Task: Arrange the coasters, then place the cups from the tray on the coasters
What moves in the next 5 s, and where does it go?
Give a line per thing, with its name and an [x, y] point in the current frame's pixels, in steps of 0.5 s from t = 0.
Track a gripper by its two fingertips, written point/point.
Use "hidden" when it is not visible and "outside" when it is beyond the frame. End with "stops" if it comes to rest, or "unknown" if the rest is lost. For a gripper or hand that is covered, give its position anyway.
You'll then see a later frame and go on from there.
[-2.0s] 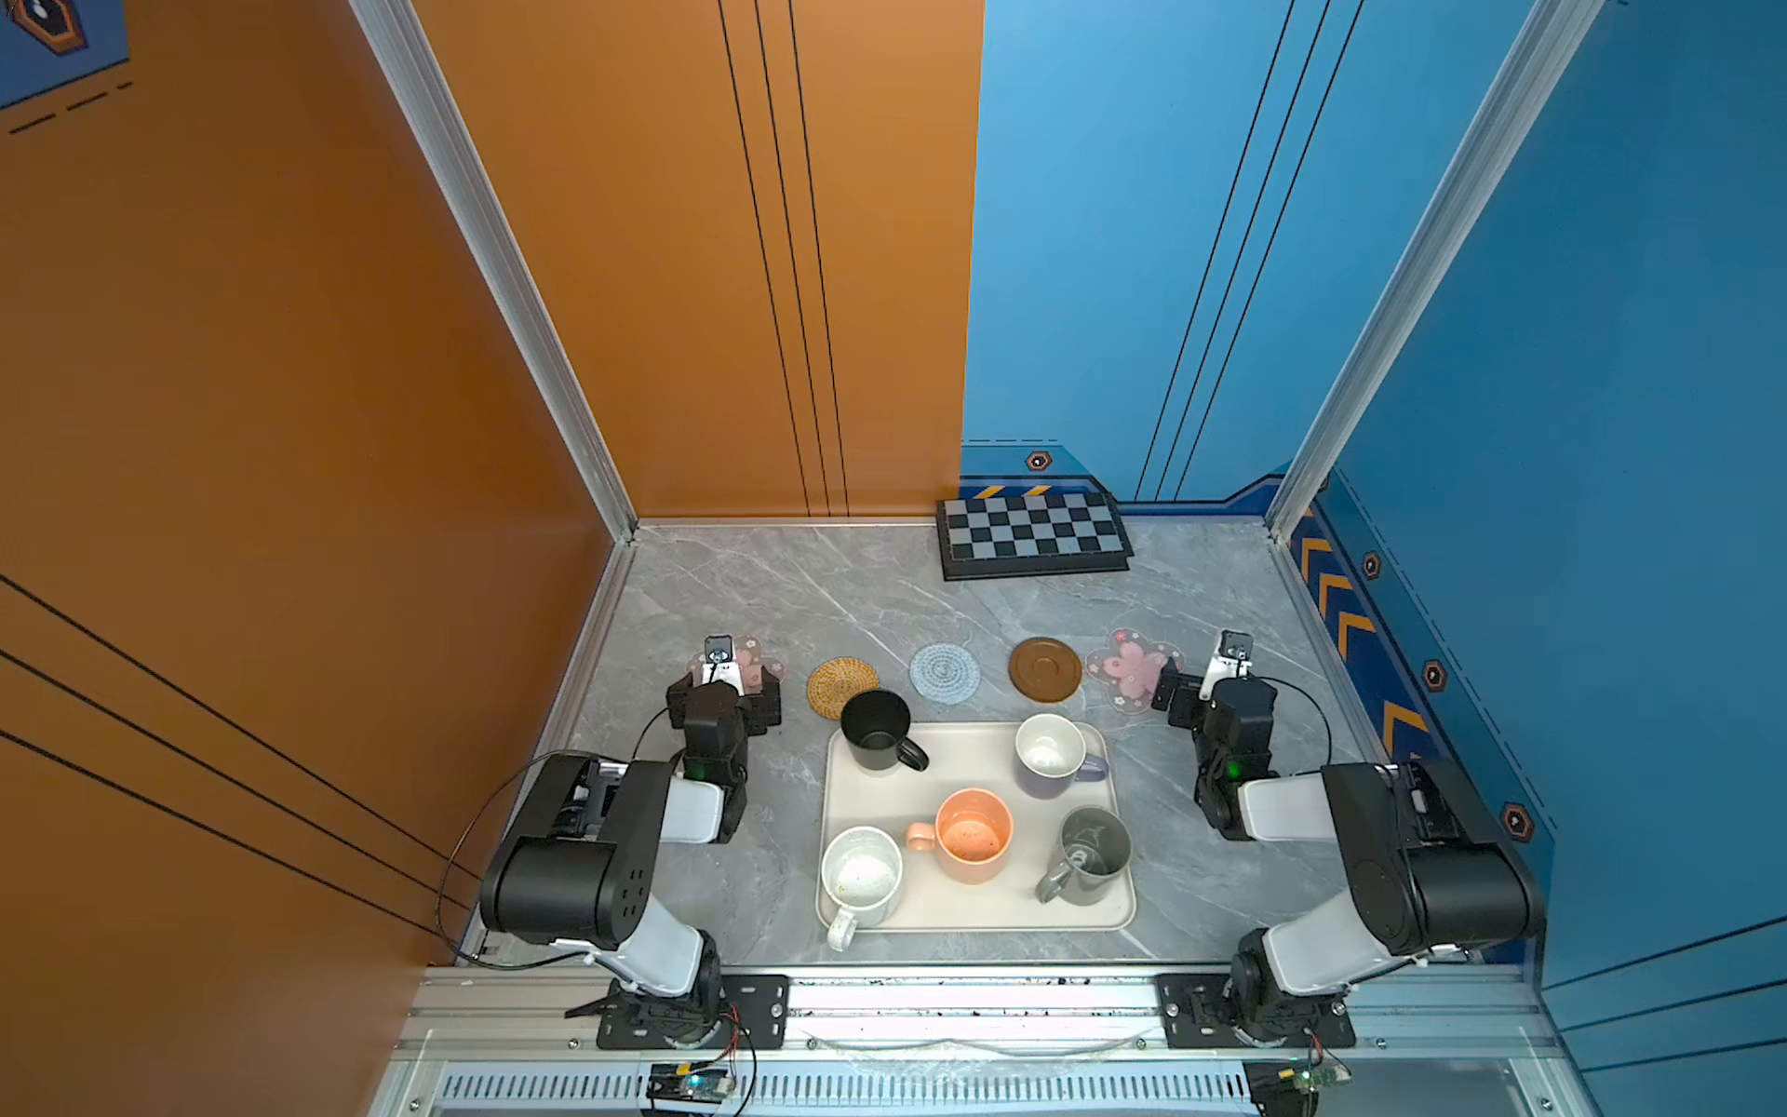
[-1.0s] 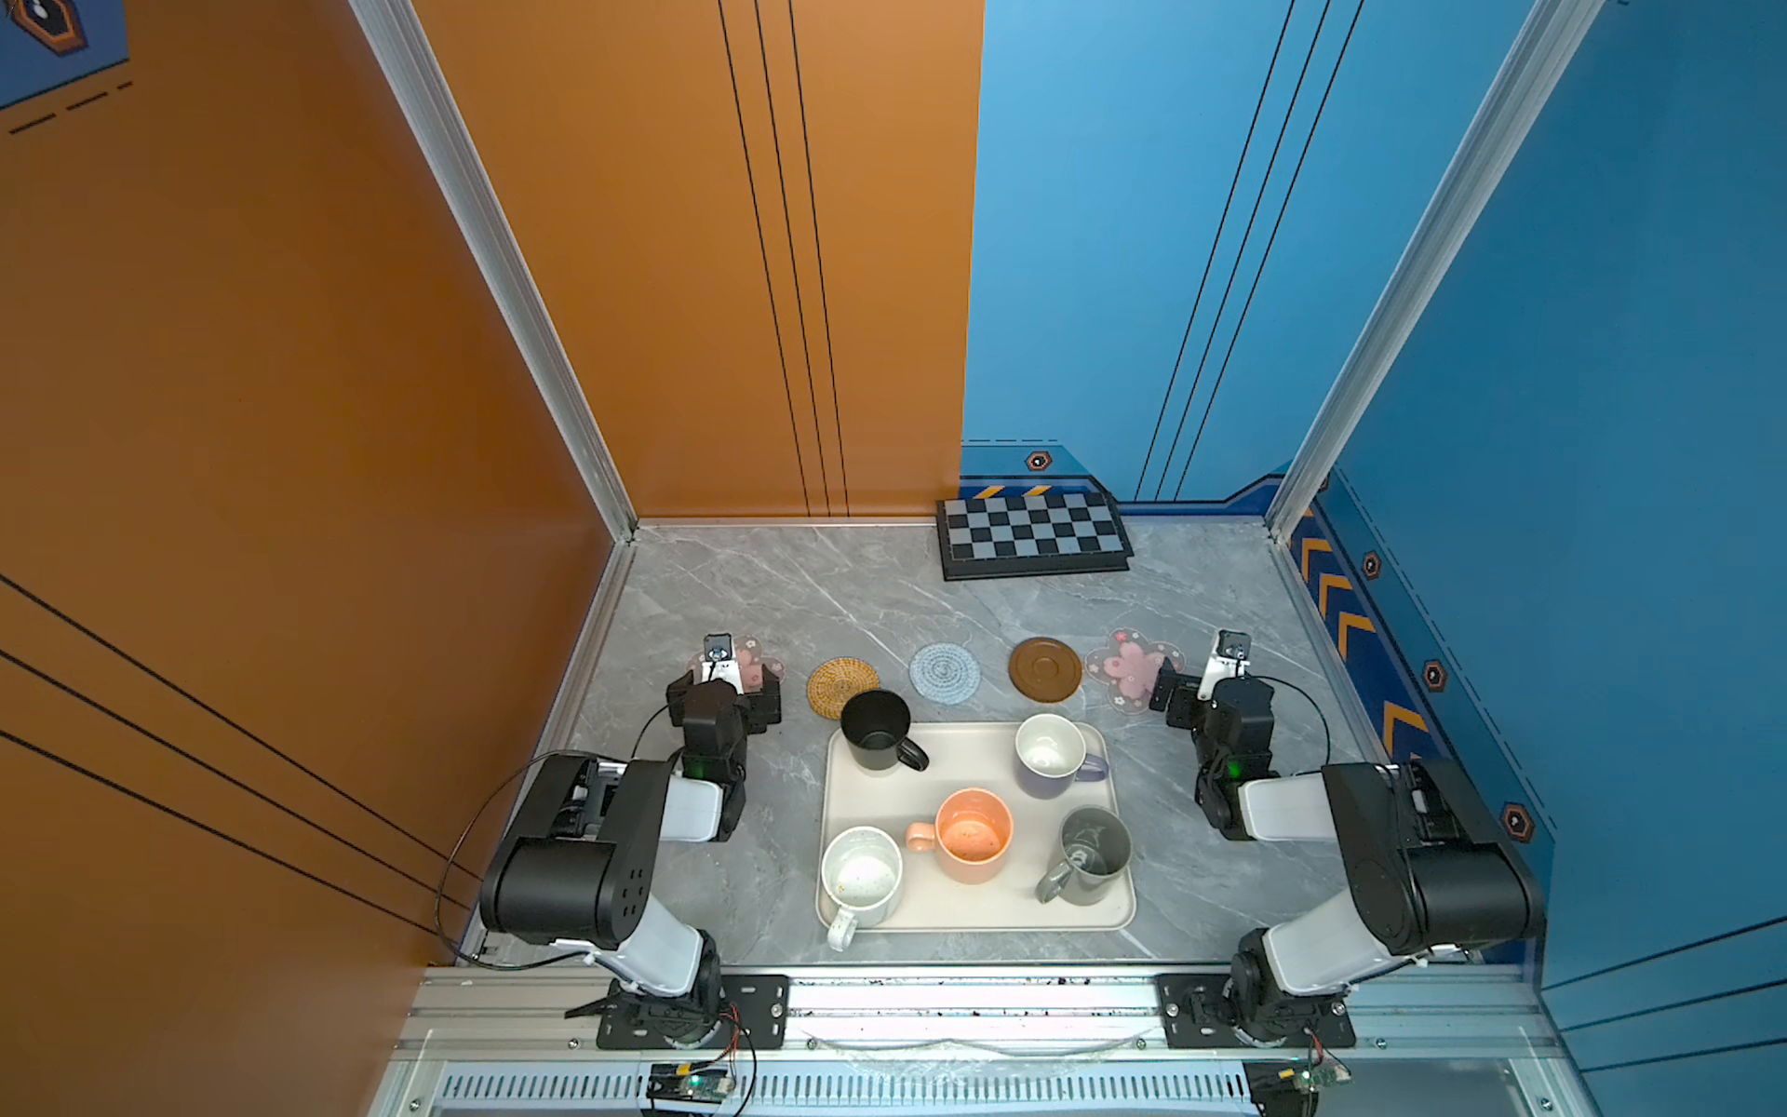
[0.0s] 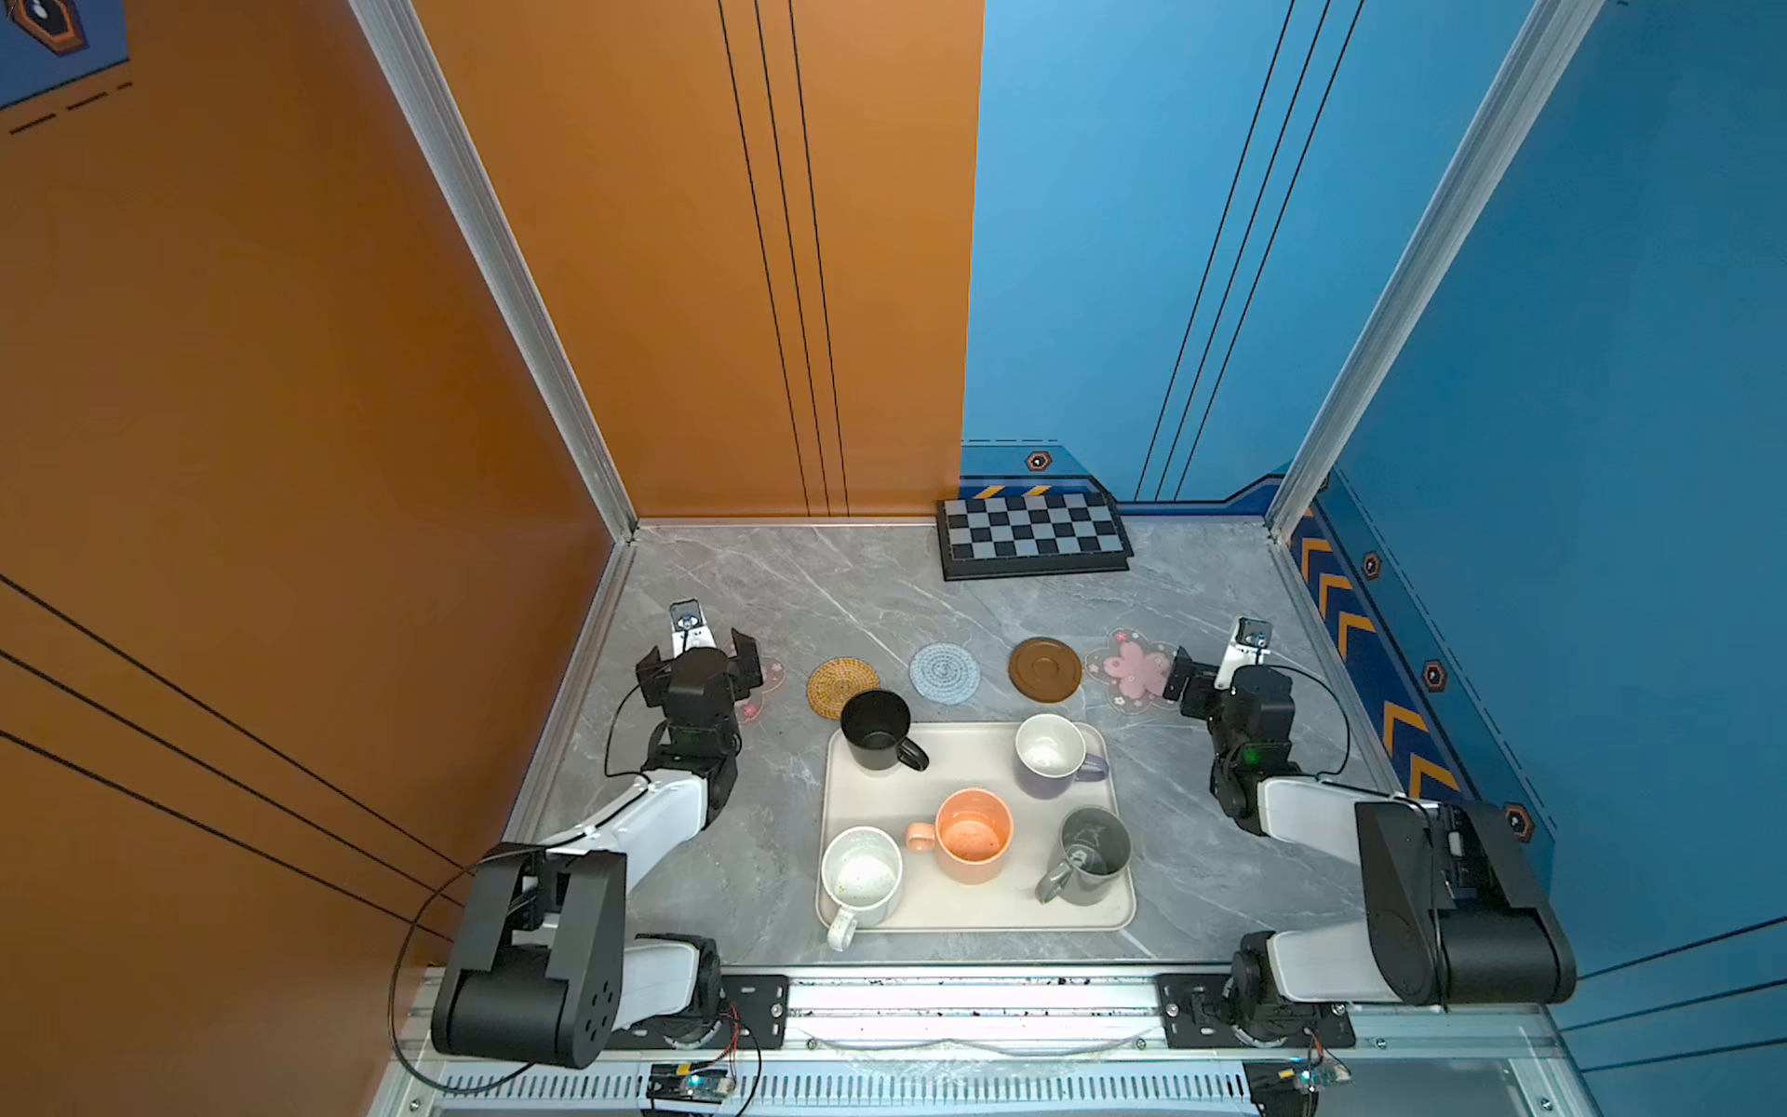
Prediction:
woven tan coaster: [843, 687] [843, 687] [843, 687] [843, 687] [843, 687] [843, 687] [843, 687] [841, 661] [830, 620] [810, 598] [810, 598]
robot's left gripper: [662, 651]/[732, 635] [693, 619]/[752, 603] [813, 672]/[845, 668] [849, 681]/[856, 679] [849, 680]/[855, 679] [854, 666]/[865, 664] [838, 683]/[844, 681] [839, 659]/[843, 658] [823, 606]/[827, 604] [804, 593]/[809, 588] [774, 541]/[800, 526]
robot's right gripper: [1180, 652]/[1251, 666] [1192, 608]/[1267, 623] [1157, 603]/[1228, 609] [1134, 620]/[1204, 625] [1122, 630]/[1193, 632] [1120, 633]/[1192, 634] [1109, 622]/[1181, 620] [1071, 629]/[1140, 621] [1016, 650]/[1081, 633] [981, 661]/[1040, 642] [976, 663]/[1035, 645]

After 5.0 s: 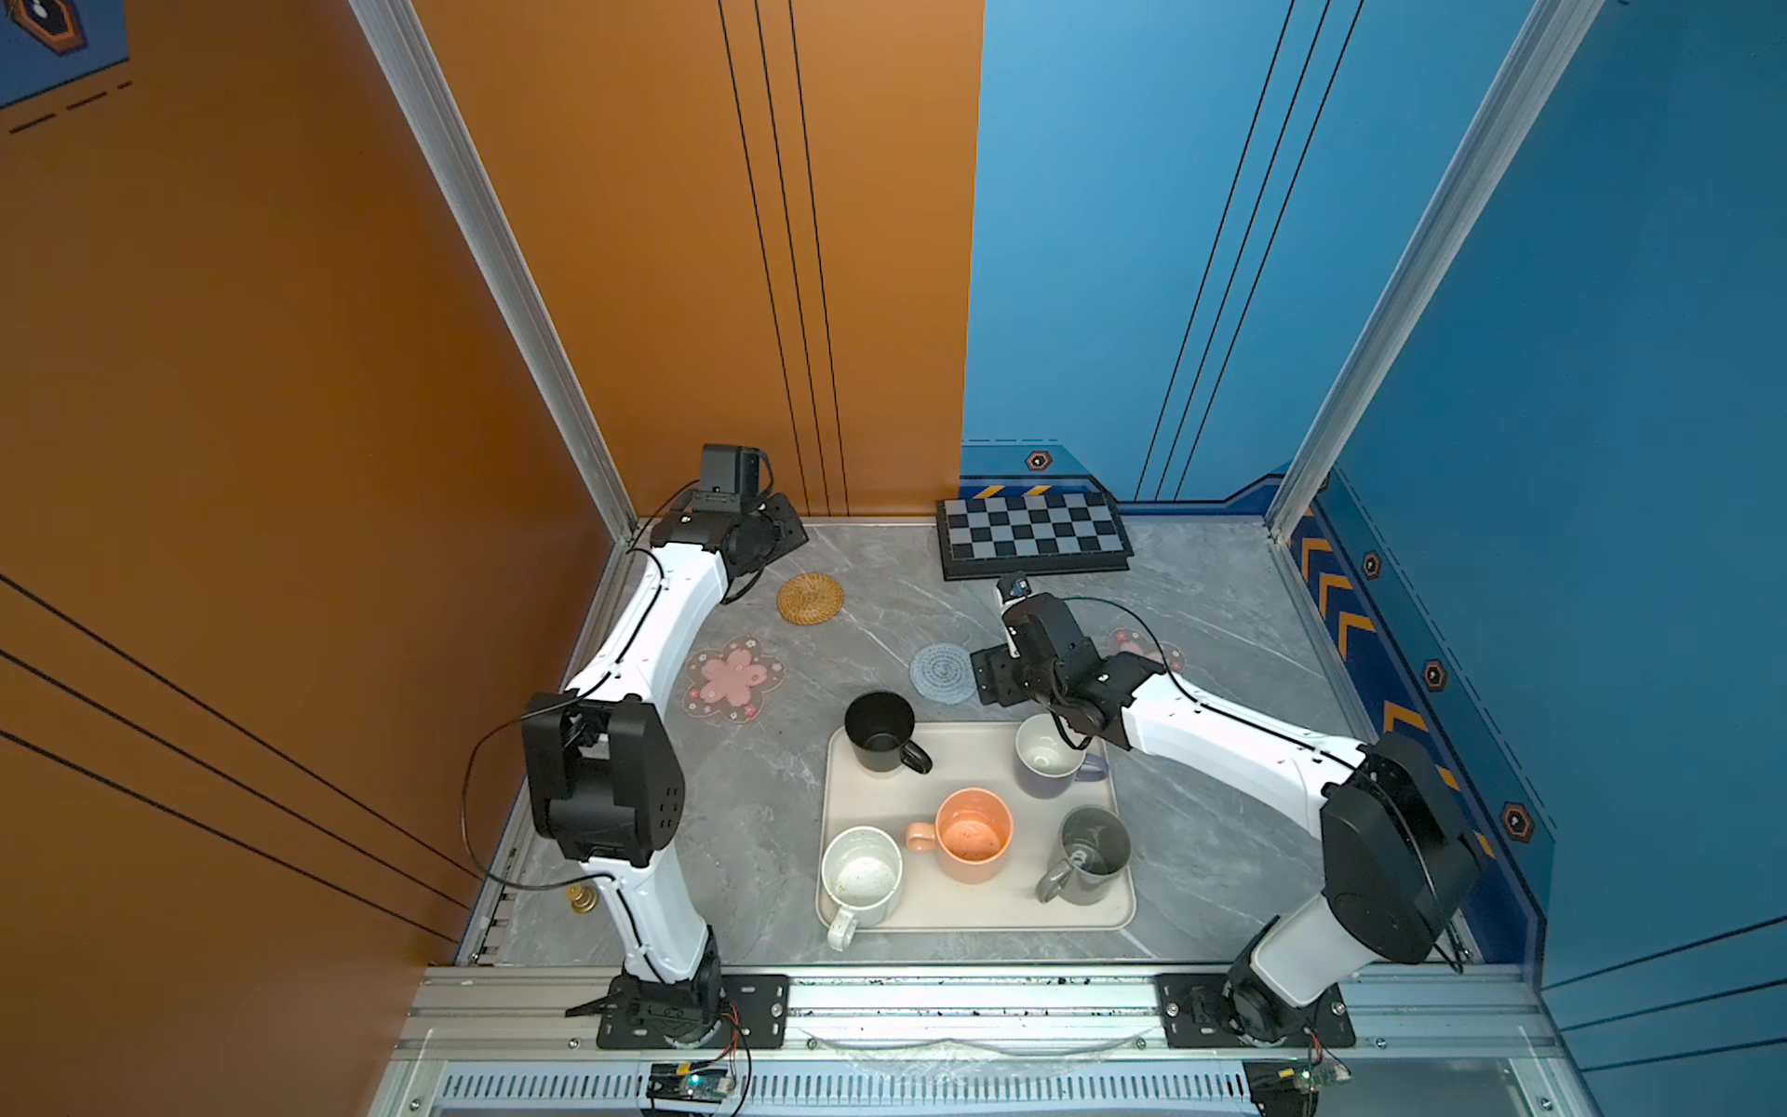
brown wooden coaster: hidden [1044, 667] [1044, 667] [1044, 667] [1044, 667] [1034, 656] [1039, 633] [1081, 617] [1143, 617] [1183, 633] [1189, 637]
robot's left gripper: [774, 541]/[800, 526] [741, 605]/[777, 592] [796, 608]/[829, 599] [917, 619]/[943, 615] [928, 624]/[951, 621] [938, 639]/[958, 635] [947, 652]/[966, 648] [947, 652]/[966, 649] [945, 665]/[963, 662] stops
robot's right gripper: [976, 663]/[1035, 645] [1021, 645]/[1072, 638] [1065, 652]/[1087, 653] [1055, 672]/[1069, 673] [1042, 671]/[1055, 671] [1026, 648]/[1039, 649] [1018, 622]/[1031, 624] [1073, 609]/[1086, 612] [1145, 612]/[1158, 618] [1182, 631]/[1195, 638] [1210, 638]/[1224, 647]

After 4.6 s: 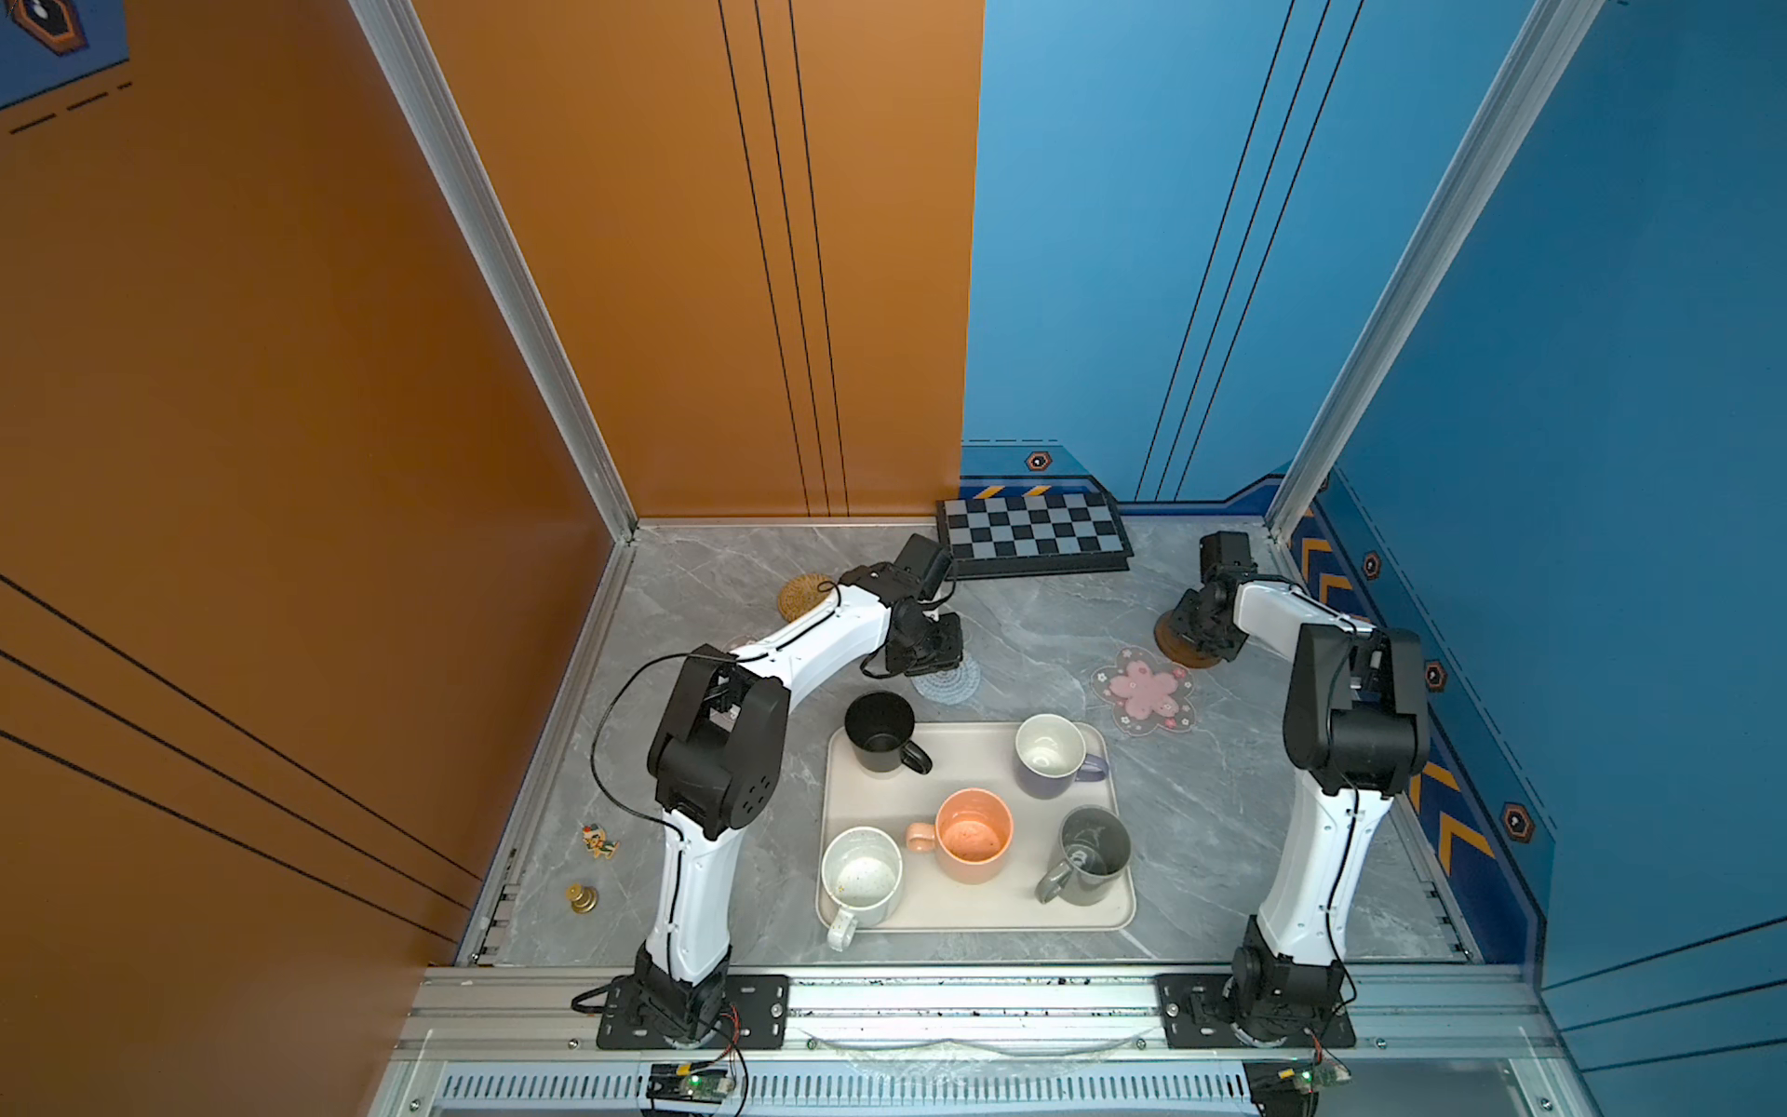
pink flower-shaped coaster: [1145, 690] [1145, 690] [1145, 690] [1144, 690] [1130, 688] [1110, 684] [1108, 683] [1106, 682] [1096, 670] stops
robot's right gripper: [1189, 633]/[1202, 641] [1208, 639]/[1223, 649] [1199, 685]/[1225, 700] [1179, 701]/[1207, 718] [1150, 676]/[1175, 690] [1119, 655]/[1144, 668] [1148, 666]/[1179, 679] [1114, 703]/[1146, 716] [1092, 696]/[1123, 710] [1092, 676]/[1124, 691] [1115, 656]/[1148, 671]

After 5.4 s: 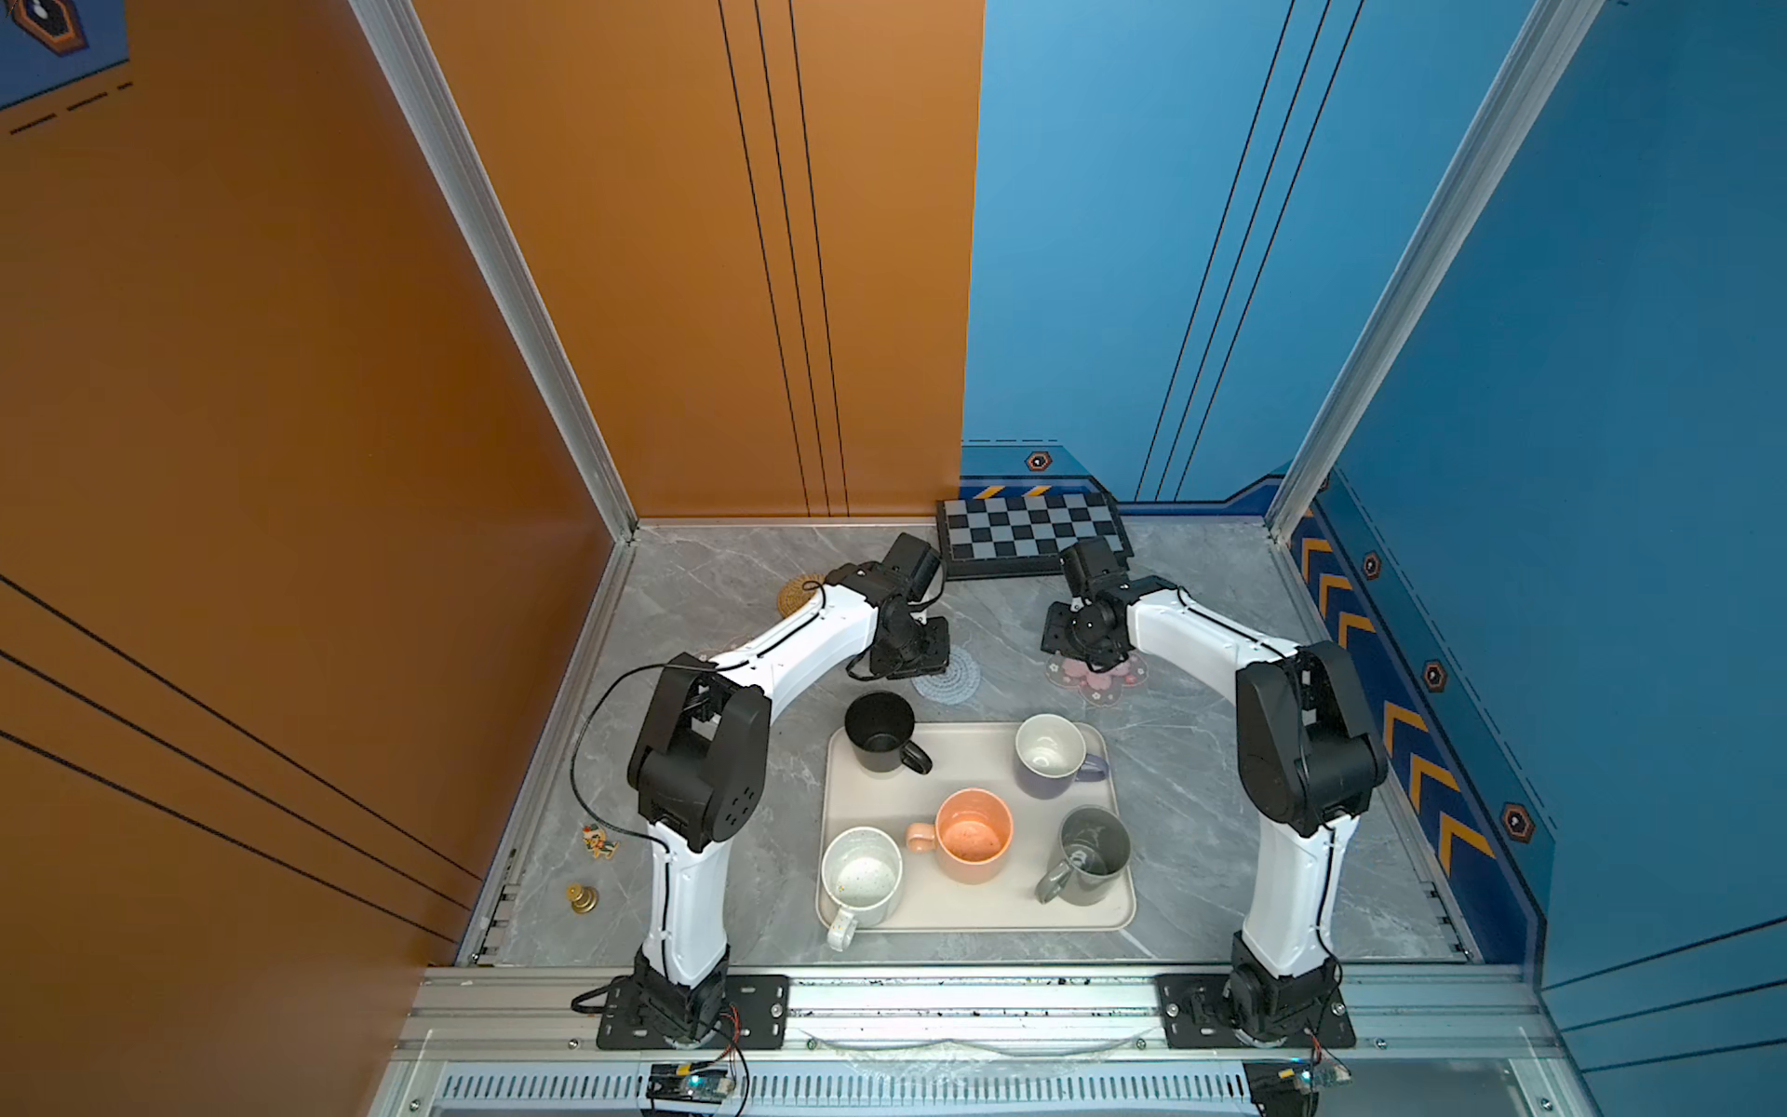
pink flower-shaped coaster: [1097, 665] [1100, 665] [1100, 665] [1100, 665] [1100, 664] [1100, 663] [1099, 661] [1092, 658] [1077, 655] [1060, 651] [1059, 651]
robot's right gripper: [1049, 640]/[1083, 649] [1023, 638]/[1052, 644] [1015, 646]/[1043, 652] [1031, 665]/[1060, 671] [1067, 649]/[1099, 656] [1132, 659]/[1165, 671] [1131, 670]/[1162, 683] [1105, 662]/[1136, 673] [1091, 655]/[1122, 665] [1074, 654]/[1105, 662] [1105, 629]/[1140, 639]

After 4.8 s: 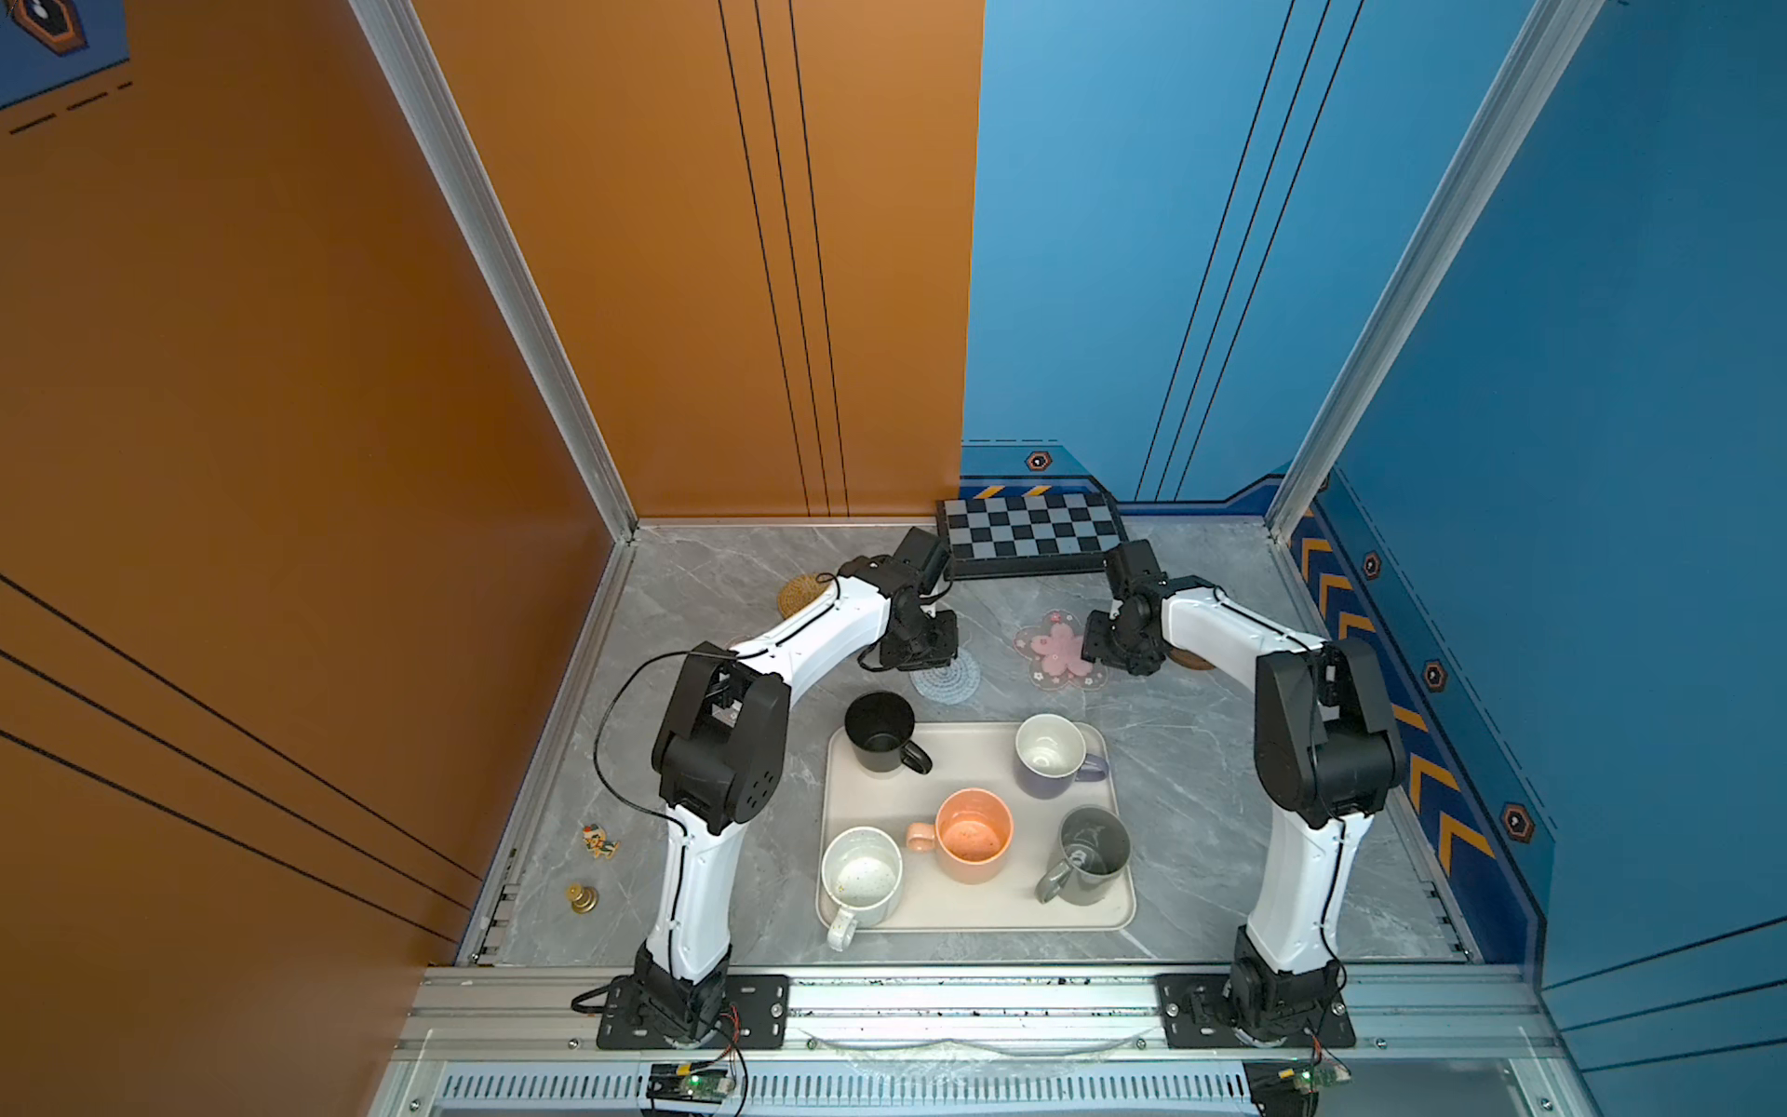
woven tan coaster: [810, 598] [810, 598] [810, 598] [810, 598] [810, 598] [812, 600] [819, 620] [844, 656] [894, 667] [942, 656] [962, 651]
pale blue round coaster: [947, 673] [947, 673] [925, 650] [905, 628] [896, 614] [896, 614] [896, 614] [896, 614] [896, 614] hidden hidden
robot's left gripper: [934, 663]/[951, 661] [937, 683]/[948, 682] [947, 669]/[955, 667] [889, 625]/[897, 622] [846, 575]/[852, 572] [816, 599]/[819, 598] [813, 618]/[814, 618] [830, 673]/[831, 672] [890, 683]/[892, 683] [937, 666]/[939, 665] [956, 662]/[958, 661]
robot's right gripper: [1087, 653]/[1121, 661] [1131, 615]/[1167, 627] [1164, 618]/[1201, 631] [1165, 630]/[1202, 644] [1165, 636]/[1202, 650] [1164, 634]/[1202, 648] [1159, 635]/[1196, 649] stops

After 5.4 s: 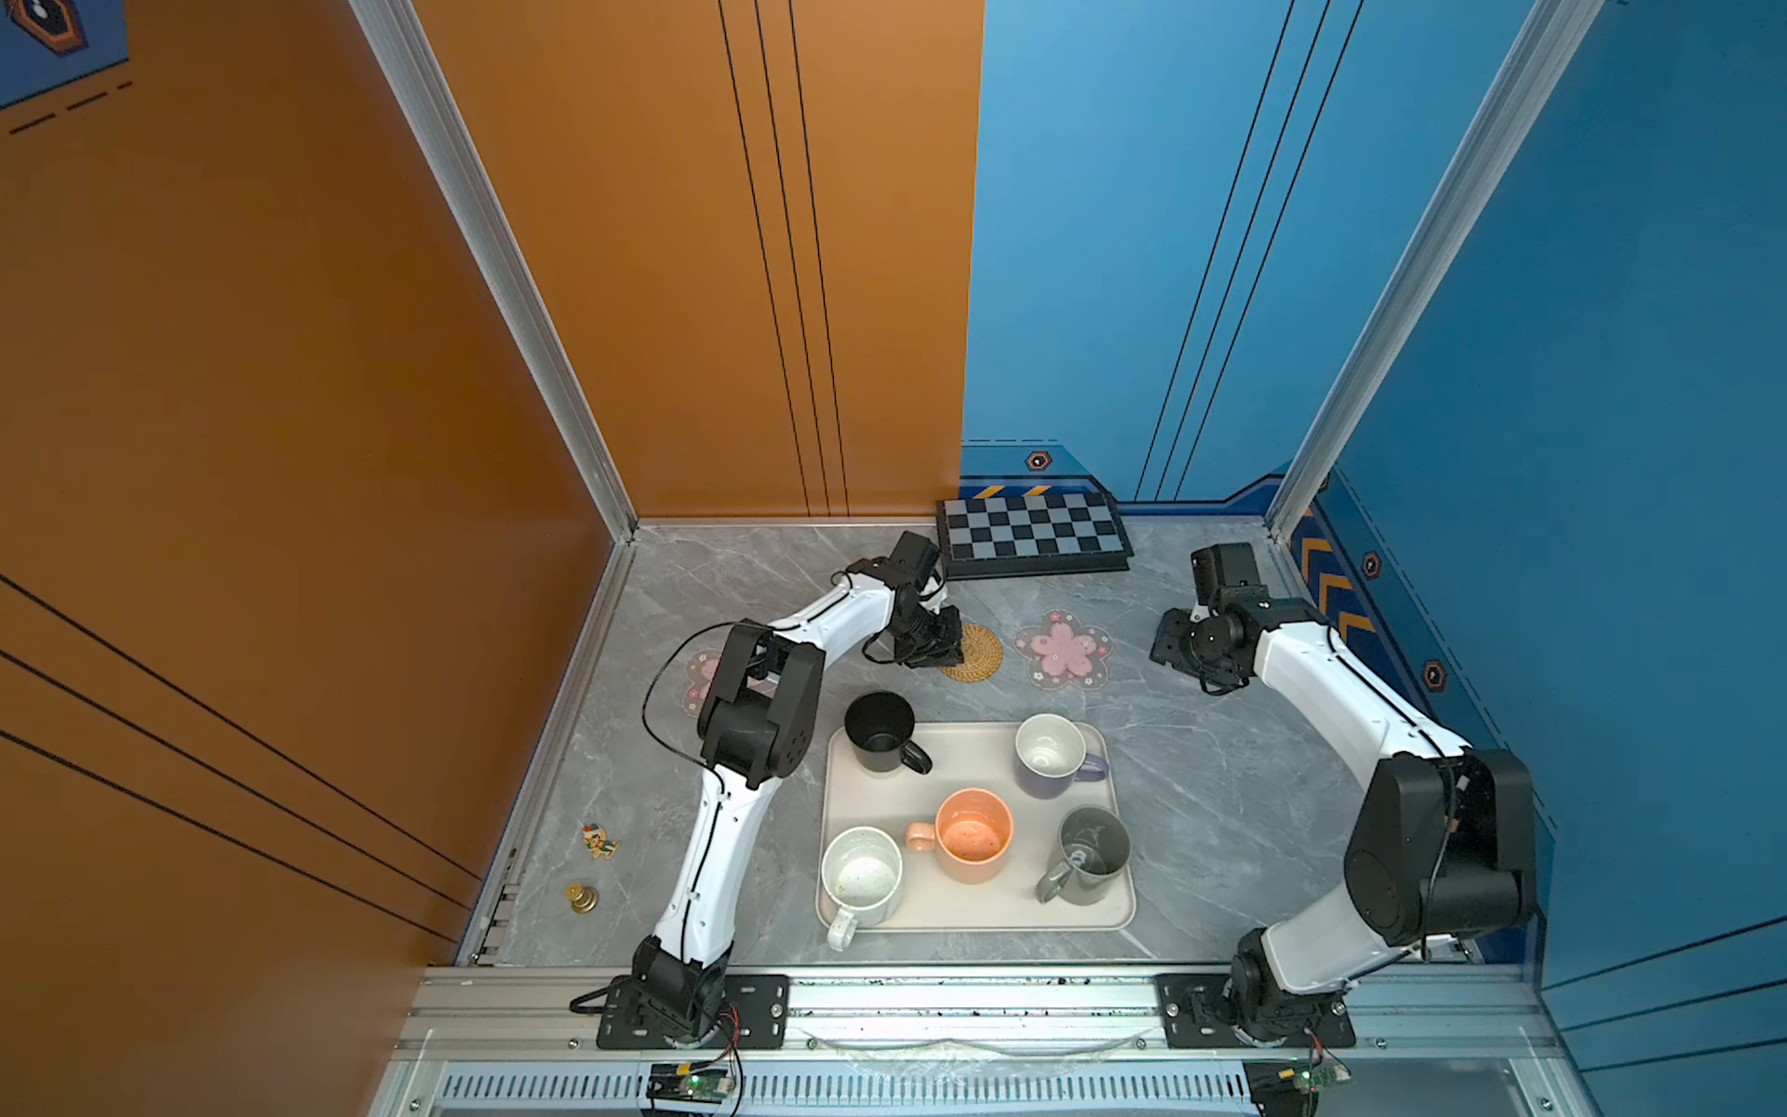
pale blue round coaster: hidden [896, 614] hidden hidden hidden hidden [896, 614] hidden hidden hidden [854, 586]
robot's left gripper: [955, 661]/[962, 659] [931, 622]/[940, 619] [944, 631]/[949, 629] [952, 658]/[955, 657] [966, 661]/[969, 660] [966, 648]/[974, 646] [928, 614]/[934, 611] [934, 611]/[940, 608] [928, 621]/[933, 619] [858, 617]/[865, 613] [728, 663]/[747, 647]

